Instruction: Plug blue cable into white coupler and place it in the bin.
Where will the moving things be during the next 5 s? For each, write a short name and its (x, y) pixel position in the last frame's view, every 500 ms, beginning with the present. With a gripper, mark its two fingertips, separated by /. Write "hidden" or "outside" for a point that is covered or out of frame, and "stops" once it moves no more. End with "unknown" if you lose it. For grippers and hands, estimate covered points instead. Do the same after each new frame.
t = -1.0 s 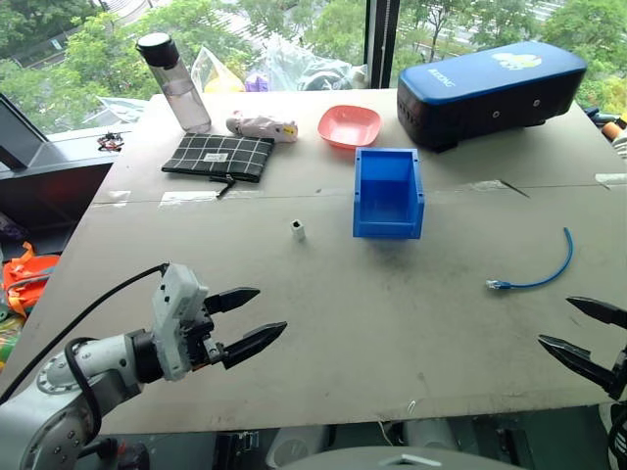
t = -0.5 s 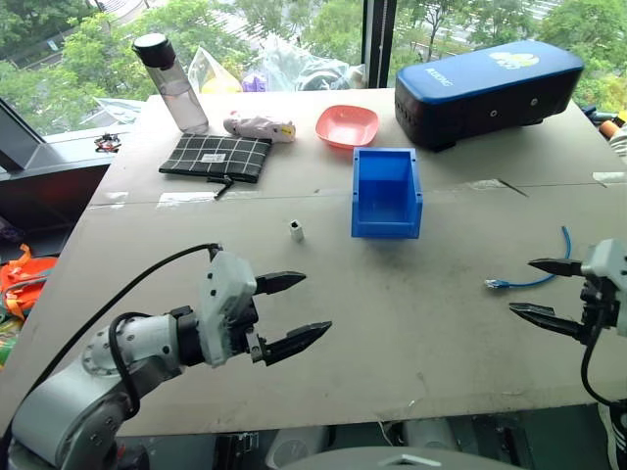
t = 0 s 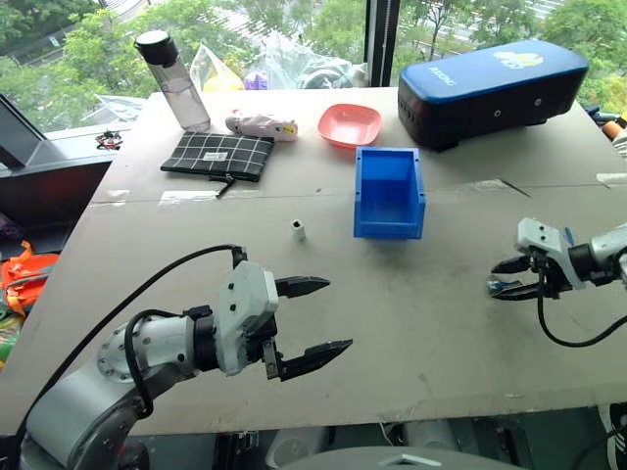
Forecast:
blue network cable: (542, 277) (511, 279) (432, 274) (433, 274) (440, 273) (447, 272) (449, 270) (441, 266) (473, 244) (480, 242) (485, 232)
left gripper: (330, 283)/(353, 341) (316, 284)/(341, 339) (322, 274)/(347, 326) (352, 269)/(371, 308) (380, 277)/(389, 297) (389, 281)/(394, 299) (393, 247)/(400, 278) (393, 268)/(394, 275) (418, 259)/(420, 263) (419, 260)/(420, 265) (386, 247)/(395, 260)
right gripper: (491, 271)/(491, 296) (457, 283)/(458, 294) (381, 280)/(387, 305) (435, 268)/(429, 316) (470, 301)/(448, 349) (467, 307)/(437, 349) (464, 306)/(435, 351) (464, 311)/(434, 354) (447, 269)/(419, 283) (424, 253)/(418, 258) (426, 245)/(420, 250)

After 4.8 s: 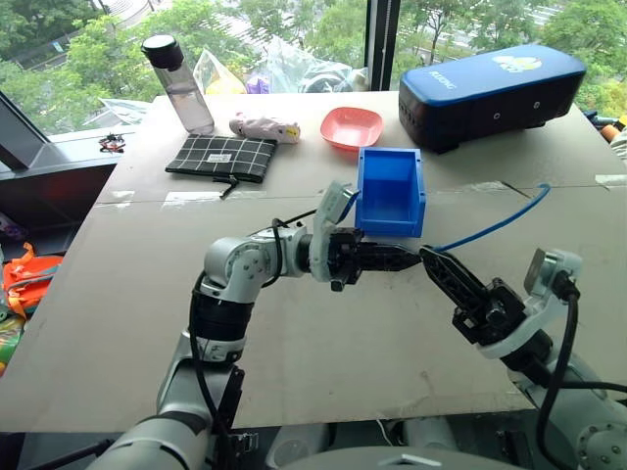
blue network cable: (486, 231) (484, 234) (480, 235) (483, 236) (468, 221) (430, 219) (391, 217) (367, 216) (379, 211) (391, 206) (413, 171)
white coupler: (298, 230) (298, 230) (298, 230) (312, 237) (346, 263) (354, 274) (363, 284) (369, 289) (372, 284) (374, 280) (383, 239)
left gripper: (420, 256)/(421, 259) (334, 235)/(355, 261) (275, 208)/(303, 230) (307, 228)/(319, 243) (350, 260)/(353, 274) (359, 269)/(361, 283) (367, 279)/(369, 292) (370, 283)/(372, 298) (359, 275)/(363, 302) (347, 268)/(355, 306) (327, 258)/(346, 298)
right gripper: (425, 246)/(419, 251) (426, 245)/(420, 250) (422, 248)/(416, 253) (420, 252)/(413, 258) (405, 255)/(398, 261) (390, 263)/(386, 271) (376, 271)/(375, 281) (366, 275)/(367, 286) (371, 269)/(370, 279) (375, 263)/(374, 273) (400, 216)/(391, 229)

